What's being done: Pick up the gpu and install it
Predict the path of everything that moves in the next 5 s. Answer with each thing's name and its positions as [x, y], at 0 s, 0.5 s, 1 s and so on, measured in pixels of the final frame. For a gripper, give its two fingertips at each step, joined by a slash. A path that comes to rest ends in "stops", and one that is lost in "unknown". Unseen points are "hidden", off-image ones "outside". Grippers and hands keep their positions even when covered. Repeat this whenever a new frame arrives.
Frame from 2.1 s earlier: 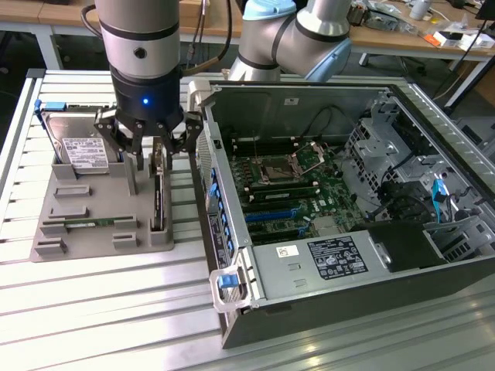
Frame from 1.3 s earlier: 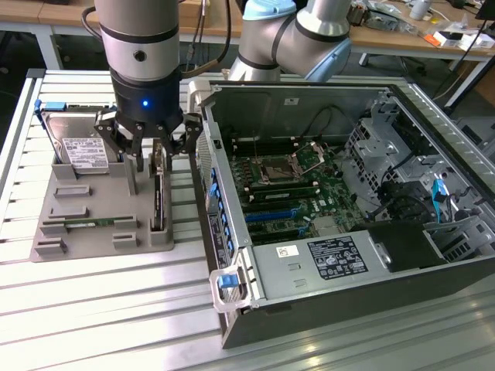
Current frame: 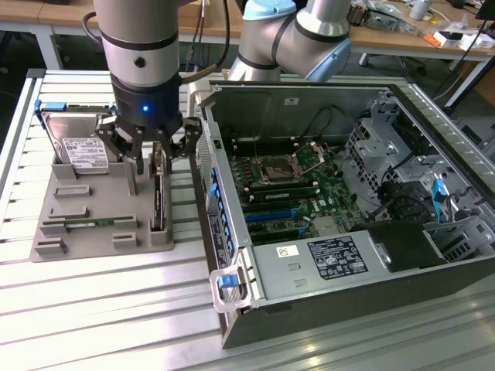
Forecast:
gripper: [169, 172]/[143, 172] [169, 173]/[143, 173] [169, 176]/[144, 177] [170, 184]/[145, 185] [171, 187]/[146, 188] [171, 189]/[146, 190] [171, 187]/[146, 188] [172, 188]/[148, 189] [173, 186]/[149, 187] [173, 186]/[149, 187] [166, 187]/[156, 187]

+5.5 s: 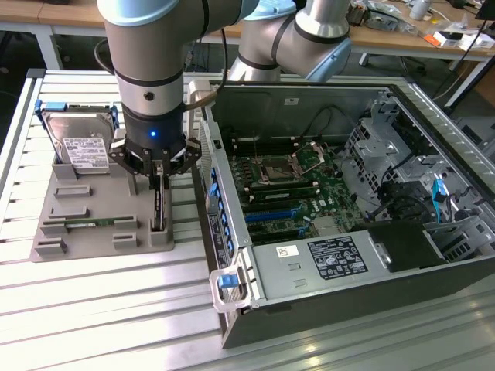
black graphics card: [159, 188] [159, 187] [159, 185] [159, 183] [158, 179] [158, 174] [157, 169] [157, 165] [157, 163] [156, 161] [156, 159]
gripper: [166, 187]/[156, 187] [166, 186]/[156, 187] [166, 184]/[156, 184] [166, 182]/[155, 182] [166, 177]/[155, 177] [166, 172]/[155, 172] [165, 167]/[154, 168] [165, 163]/[154, 163] [165, 160]/[154, 160] [165, 157]/[153, 158] [165, 156]/[153, 156]

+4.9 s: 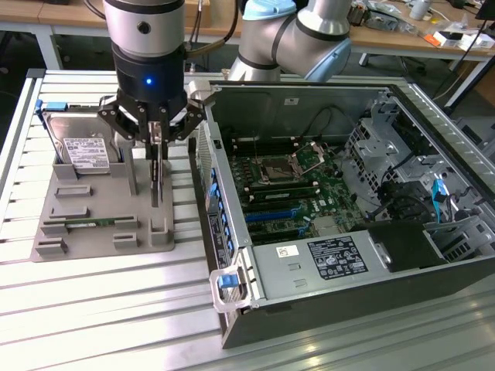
black graphics card: [156, 159] [156, 158] [156, 156] [156, 155] [156, 153] [156, 152] [155, 147] [155, 142] [154, 135] [154, 126] [154, 119]
gripper: [165, 156]/[153, 156] [165, 154]/[153, 154] [165, 152]/[153, 152] [165, 151]/[153, 151] [165, 150]/[153, 150] [165, 148]/[153, 148] [164, 145]/[152, 145] [164, 140]/[152, 140] [164, 134]/[151, 134] [163, 119]/[150, 119] [163, 115]/[150, 115]

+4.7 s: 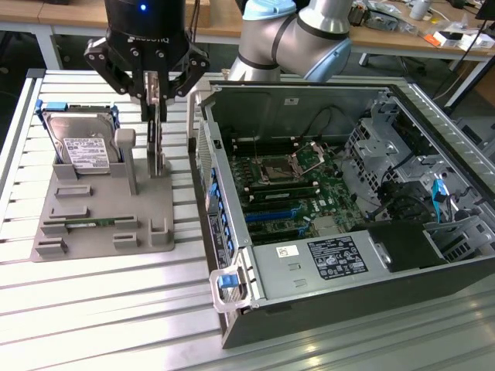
black graphics card: [154, 123] [153, 116] [153, 110] [152, 105] [151, 100] [151, 97] [151, 93] [151, 90] [151, 88] [161, 88] [172, 88]
gripper: [163, 117]/[150, 117] [163, 112]/[150, 112] [163, 104]/[149, 104] [163, 99]/[148, 98] [162, 94]/[148, 94] [162, 91]/[148, 90] [162, 86]/[147, 86] [162, 82]/[147, 81] [162, 81]/[147, 81] [170, 82]/[156, 81] [184, 82]/[169, 81]

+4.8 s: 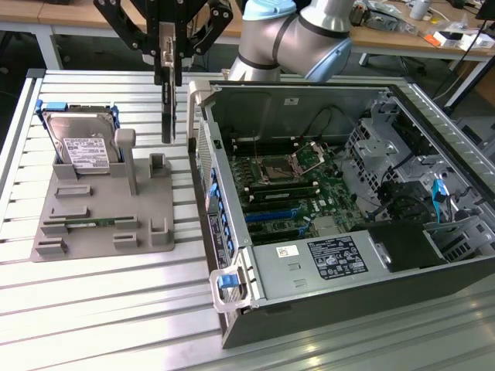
black graphics card: [168, 88] [178, 88] [188, 87] [196, 87] [205, 87] [211, 87] [218, 87] [225, 87] [233, 88] [240, 88] [246, 88]
gripper: [179, 82]/[164, 81] [189, 82]/[175, 81] [197, 82]/[183, 81] [206, 82]/[192, 81] [212, 82]/[199, 81] [219, 82]/[206, 81] [226, 82]/[213, 82] [233, 82]/[220, 82] [240, 82]/[227, 82] [248, 82]/[235, 82] [255, 82]/[242, 82]

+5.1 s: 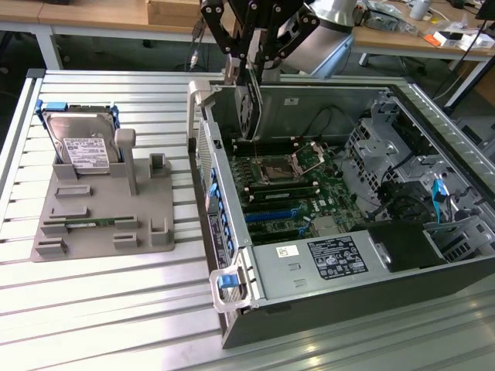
black graphics card: [247, 88] [253, 88] [260, 88] [266, 89] [273, 89] [280, 89] [285, 89] [290, 89] [296, 89] [303, 89] [311, 90]
gripper: [256, 82]/[243, 82] [261, 82]/[248, 82] [268, 82]/[255, 82] [273, 83]/[261, 82] [281, 83]/[269, 82] [287, 83]/[275, 82] [293, 83]/[281, 82] [298, 83]/[286, 82] [303, 83]/[292, 82] [311, 83]/[300, 83] [319, 83]/[308, 83]

